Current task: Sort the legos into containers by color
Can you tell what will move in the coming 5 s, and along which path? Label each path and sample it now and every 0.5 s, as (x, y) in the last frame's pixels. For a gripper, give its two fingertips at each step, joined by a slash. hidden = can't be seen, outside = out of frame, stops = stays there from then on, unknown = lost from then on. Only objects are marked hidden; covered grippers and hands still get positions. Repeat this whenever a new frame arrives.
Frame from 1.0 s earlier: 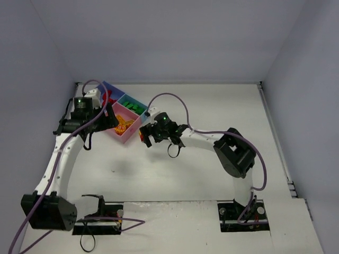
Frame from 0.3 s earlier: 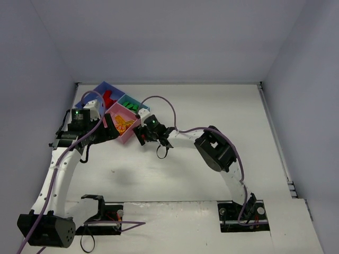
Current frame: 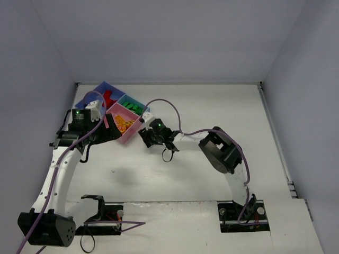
yellow lego brick: hidden hidden (154, 136) (158, 137) (161, 138) (147, 126) (122, 120) (119, 119) hidden hidden hidden
red lego brick: hidden hidden (160, 133) (165, 133) (169, 134) (183, 132) (184, 134) (180, 131) (175, 129) (174, 130) hidden
robot's left gripper: (108, 137)/(121, 134) (131, 135)/(141, 133) (148, 131)/(156, 129) (158, 135)/(164, 134) (165, 136)/(167, 136) (147, 123)/(149, 123) (120, 115)/(124, 115) (125, 114)/(137, 113) (160, 129)/(168, 130) (169, 133)/(176, 135) (175, 137)/(178, 138)
robot's right gripper: (144, 140)/(151, 134) (152, 146)/(158, 138) (154, 142)/(159, 133) (159, 141)/(164, 131) (162, 142)/(168, 132) (176, 139)/(183, 130) (177, 142)/(183, 134) (173, 140)/(179, 131) (168, 137)/(174, 127) (166, 140)/(171, 130) (166, 140)/(171, 131)

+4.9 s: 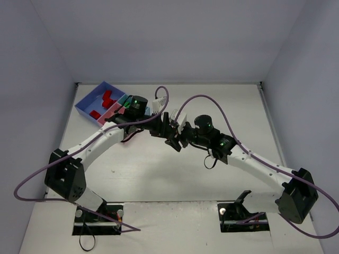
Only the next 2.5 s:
red lego brick: hidden (166, 136) (124, 105) (97, 104) (88, 109) (88, 109)
robot's left gripper: (174, 137)/(178, 138) (171, 135)/(174, 135) (127, 101)/(131, 101) (91, 101)/(98, 99) (85, 99)/(97, 95) (69, 117)/(87, 111)
robot's right gripper: (165, 141)/(171, 131) (165, 141)/(175, 126) (176, 129)/(191, 117) (181, 132)/(197, 122) (189, 129)/(208, 124) (210, 118)/(231, 118)

